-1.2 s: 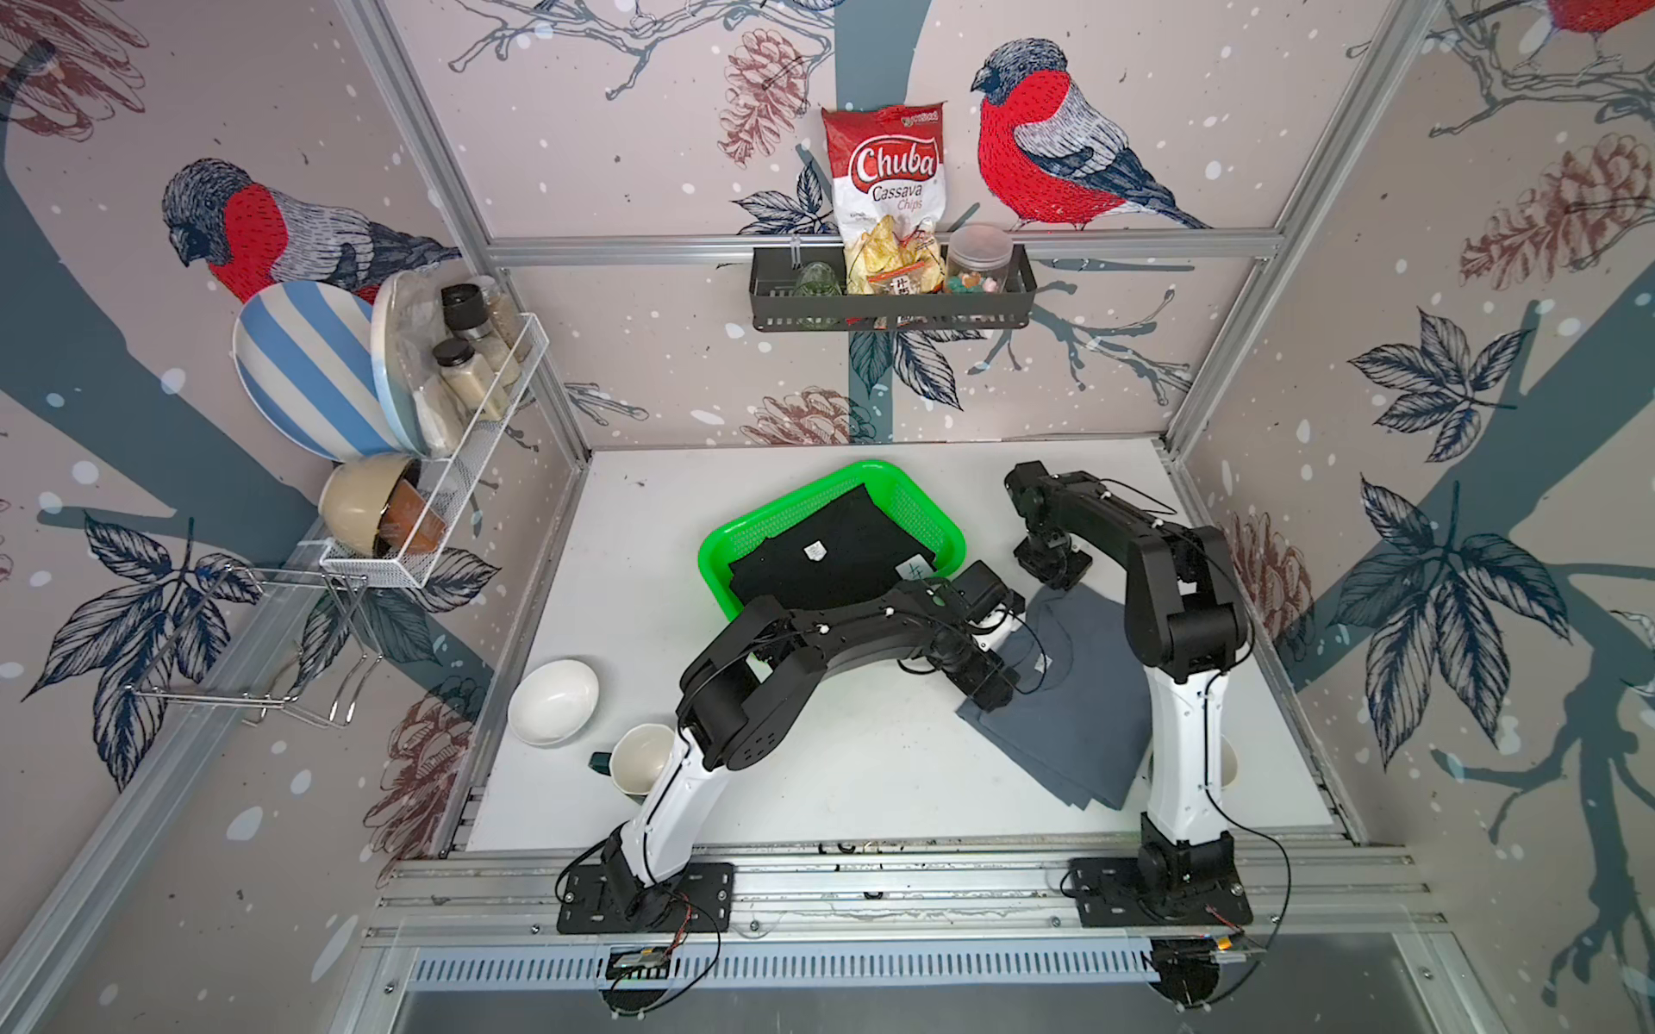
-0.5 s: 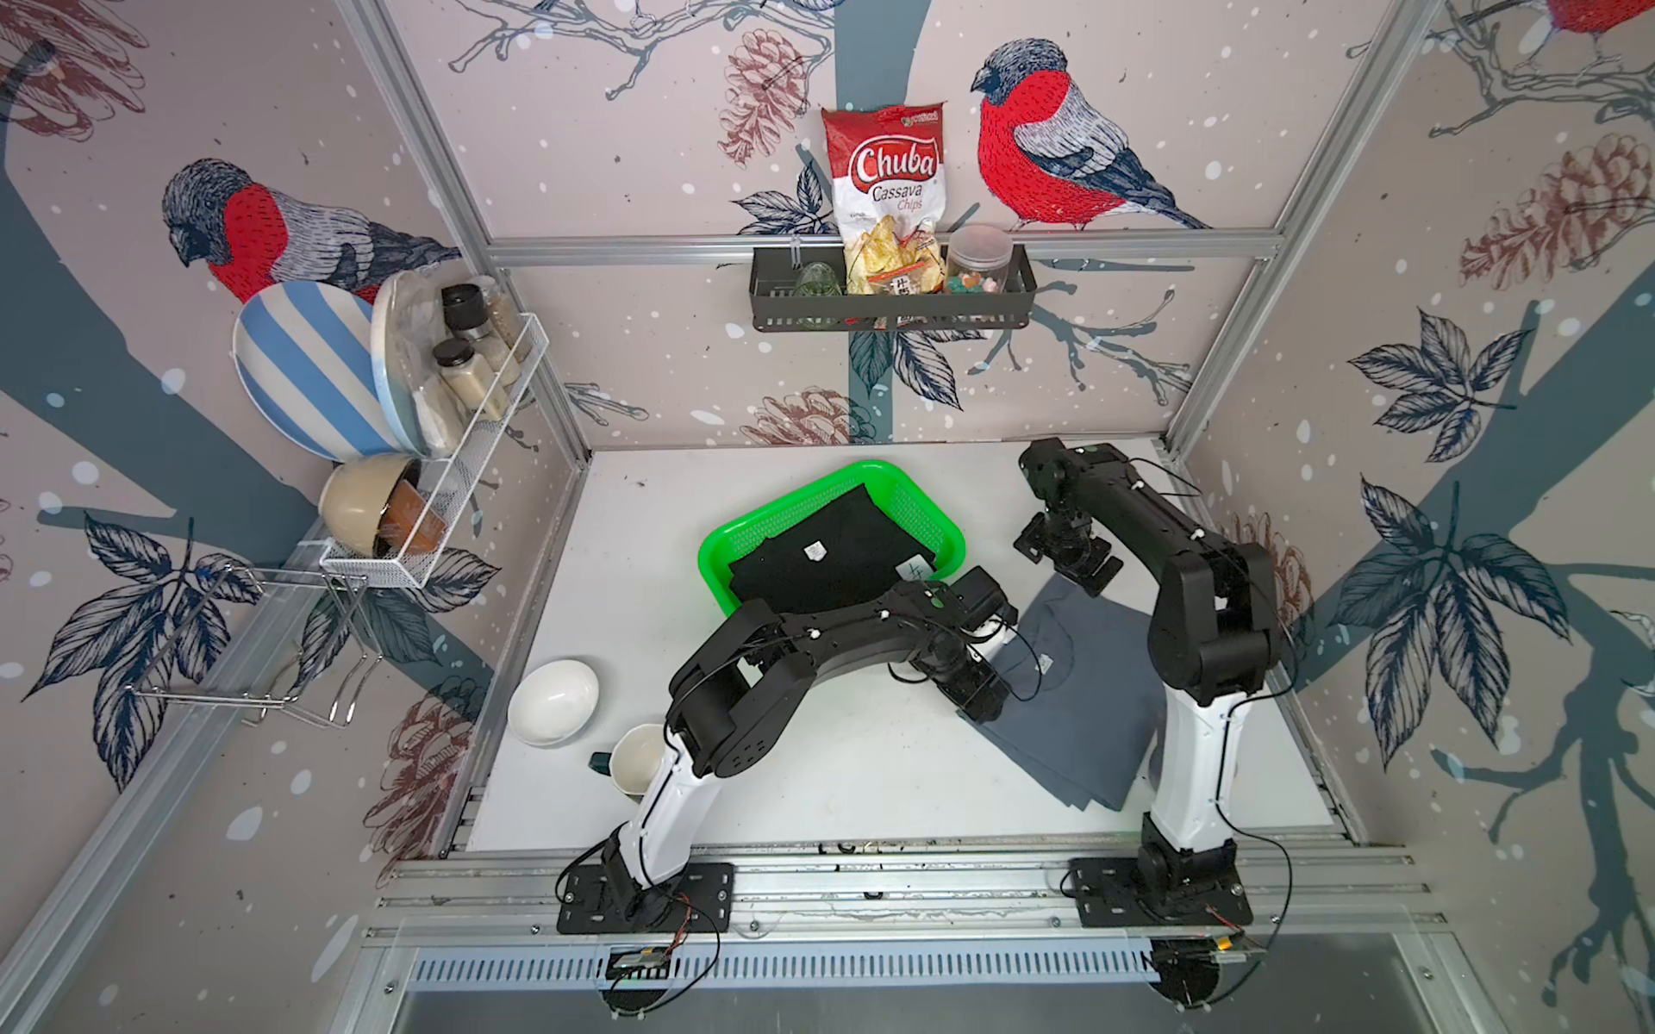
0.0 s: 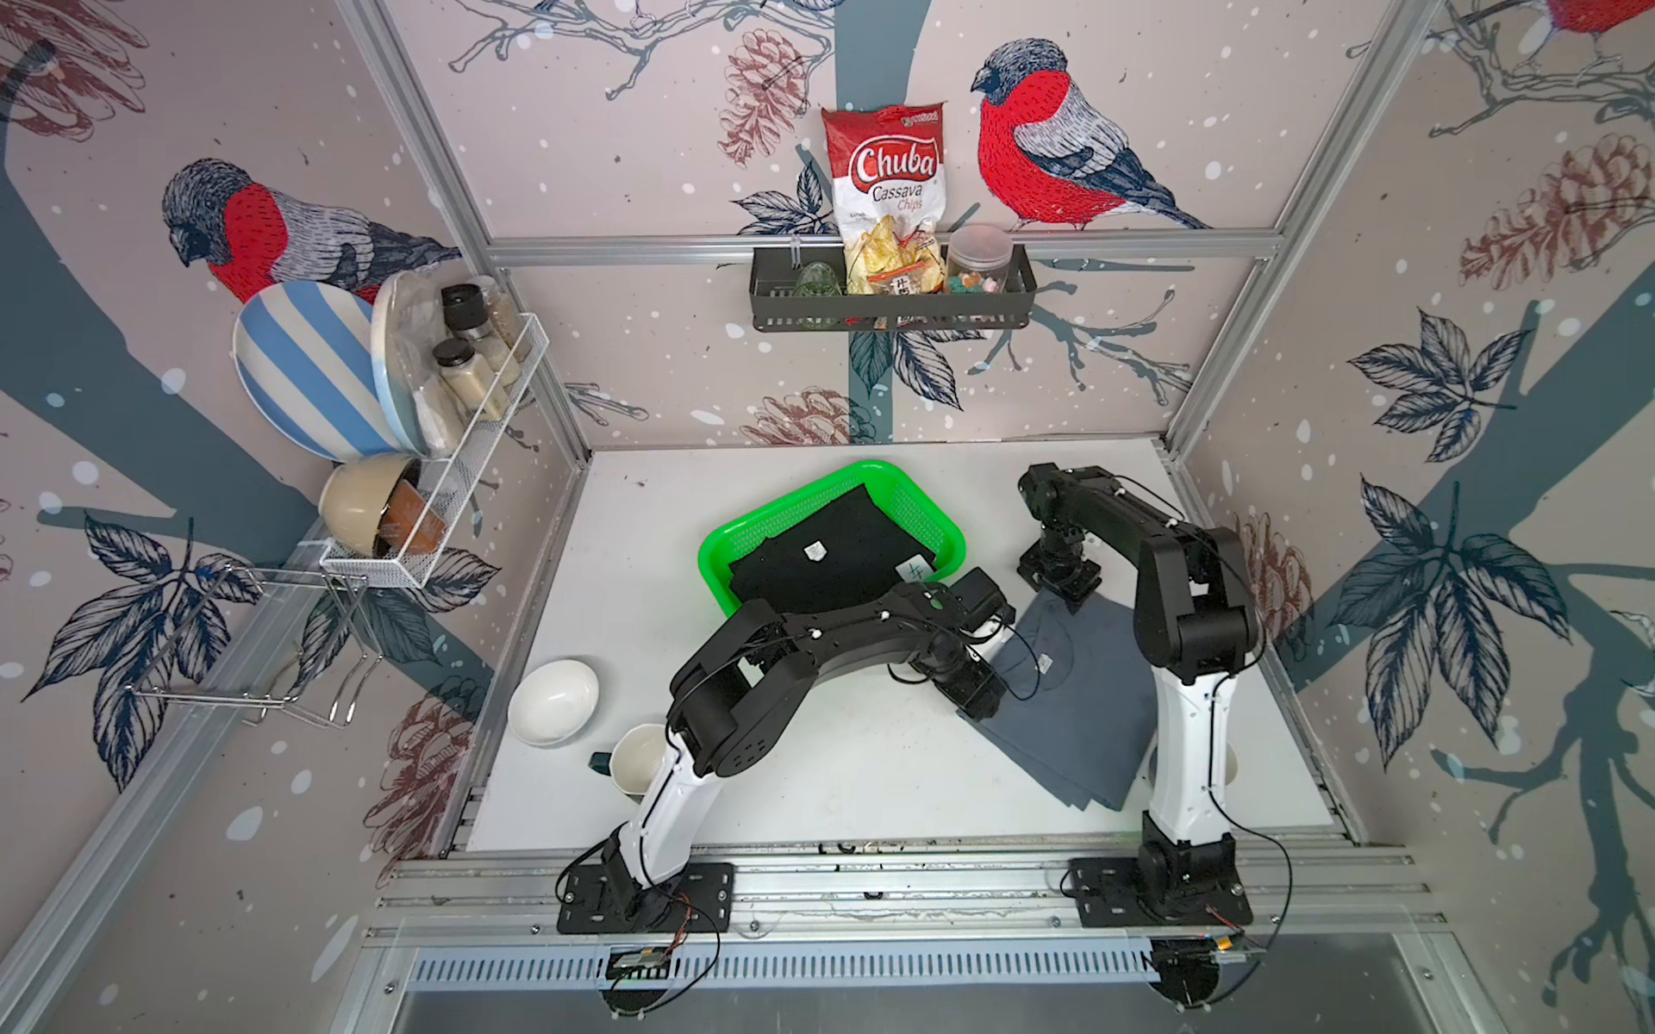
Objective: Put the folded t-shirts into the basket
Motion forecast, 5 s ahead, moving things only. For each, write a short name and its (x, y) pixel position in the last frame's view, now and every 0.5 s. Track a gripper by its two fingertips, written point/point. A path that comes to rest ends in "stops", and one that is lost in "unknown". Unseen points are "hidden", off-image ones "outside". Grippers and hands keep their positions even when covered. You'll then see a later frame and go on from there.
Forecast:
folded gray t-shirt: (1071, 690) (1071, 690) (1068, 690) (1068, 690) (1047, 682) (940, 625) (862, 584) (842, 582) (834, 570) stops
robot's left gripper: (952, 677)/(994, 712) (967, 665)/(1008, 699) (977, 669)/(1008, 697) (993, 688)/(1002, 696) (987, 678)/(990, 680) (898, 605)/(901, 608) (790, 545)/(793, 548) (775, 547)/(778, 550) (779, 537)/(782, 541) (742, 490)/(784, 533) (788, 557)/(810, 567)
robot's right gripper: (1040, 592)/(1073, 613) (1062, 604)/(1065, 606) (1046, 590)/(1048, 592) (1051, 584)/(1054, 587) (1041, 575)/(1044, 577) (980, 515)/(982, 518) (903, 470)/(905, 473) (888, 496)/(890, 498) (885, 486)/(892, 495) (888, 441)/(907, 470) (888, 482)/(915, 500)

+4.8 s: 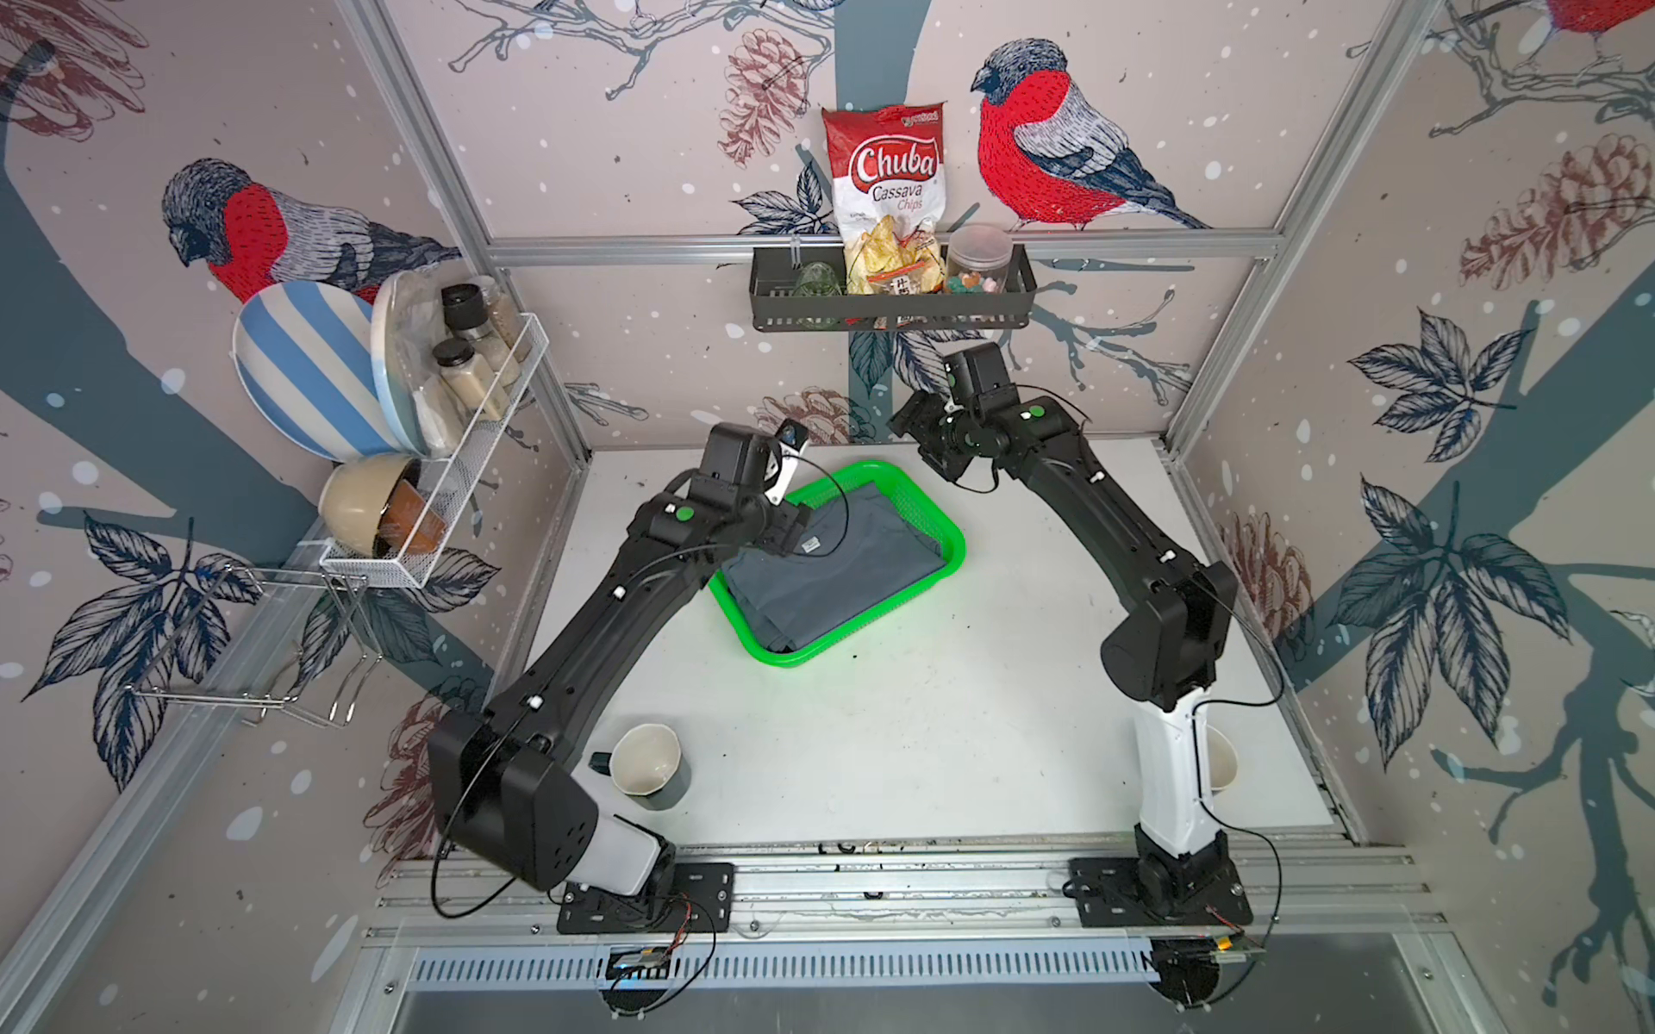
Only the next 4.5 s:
folded gray t-shirt: (830, 566) (830, 566) (838, 561) (894, 560) (939, 558) stops
green plastic basket: (833, 561) (833, 561) (840, 558) (899, 555) (946, 553) stops
robot's left gripper: (751, 488)/(800, 517) (822, 586)/(824, 587) (823, 614)/(825, 615) (797, 546)/(827, 561) (699, 561)/(763, 563) (655, 579)/(717, 581) (628, 605)/(691, 598) (626, 589)/(689, 578) (637, 587)/(699, 579) (641, 587)/(703, 581)
robot's right gripper: (890, 423)/(923, 454) (878, 539)/(894, 547) (893, 568)/(905, 574) (972, 576)/(991, 594) (909, 511)/(955, 549) (1071, 539)/(1141, 556) (1114, 589)/(1182, 611) (1087, 574)/(1150, 586) stops

